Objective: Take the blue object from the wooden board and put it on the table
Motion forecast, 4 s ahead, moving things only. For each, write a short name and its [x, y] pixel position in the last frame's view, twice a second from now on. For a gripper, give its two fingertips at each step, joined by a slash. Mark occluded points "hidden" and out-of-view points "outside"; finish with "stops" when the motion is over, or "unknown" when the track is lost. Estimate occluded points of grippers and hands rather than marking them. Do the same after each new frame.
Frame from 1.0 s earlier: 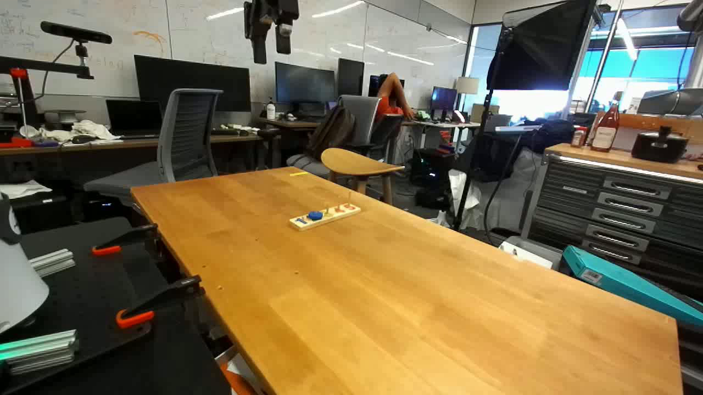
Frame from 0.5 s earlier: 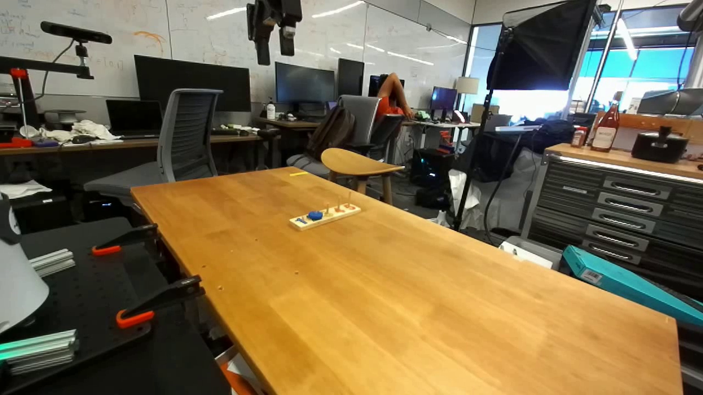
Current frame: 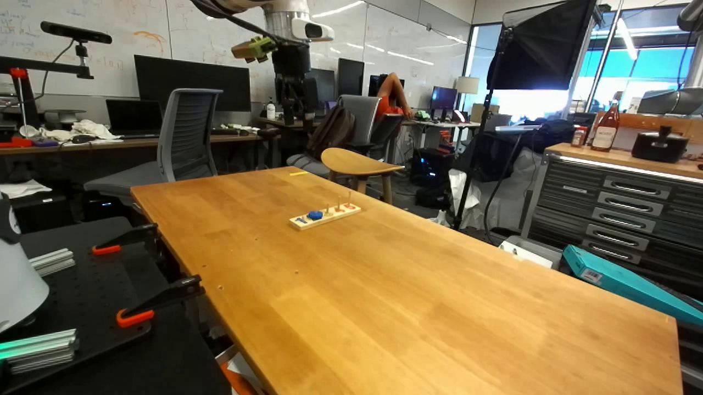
blue round piece: [315, 215] [315, 215] [315, 215] [315, 215] [315, 215] [316, 216] [318, 214] [334, 205] [354, 244]
gripper: [309, 131]/[291, 126] [321, 180]/[305, 172] [319, 196]/[303, 188] [311, 215]/[296, 206] [321, 214]/[307, 204] [320, 220]/[312, 214] [322, 218]/[315, 213] [335, 207]/[329, 202] [360, 250]/[355, 243]

